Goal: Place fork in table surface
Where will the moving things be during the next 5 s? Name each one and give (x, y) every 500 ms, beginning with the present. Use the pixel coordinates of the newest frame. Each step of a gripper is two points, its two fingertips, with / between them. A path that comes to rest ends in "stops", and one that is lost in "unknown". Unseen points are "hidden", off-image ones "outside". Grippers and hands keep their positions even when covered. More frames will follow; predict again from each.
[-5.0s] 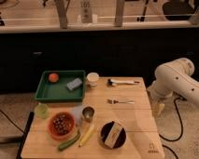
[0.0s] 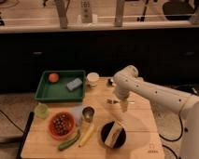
robot gripper: (124, 112)/(114, 94) (125, 111)/(116, 94) (125, 110)/(117, 93) (125, 109)/(118, 93) (126, 108)/(119, 92) (126, 107)/(120, 92) (126, 106)/(121, 92) (127, 105)/(122, 91) (127, 103)/(123, 91) (127, 102)/(125, 90) (128, 102)/(126, 90)

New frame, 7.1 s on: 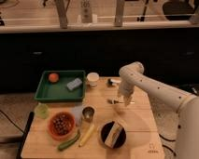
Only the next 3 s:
robot gripper: (126, 106)/(118, 97) (127, 108)/(114, 92) (125, 109)/(115, 92) (125, 111)/(117, 93) (125, 110)/(119, 96) (122, 104)/(121, 100) (123, 105)/(121, 101)

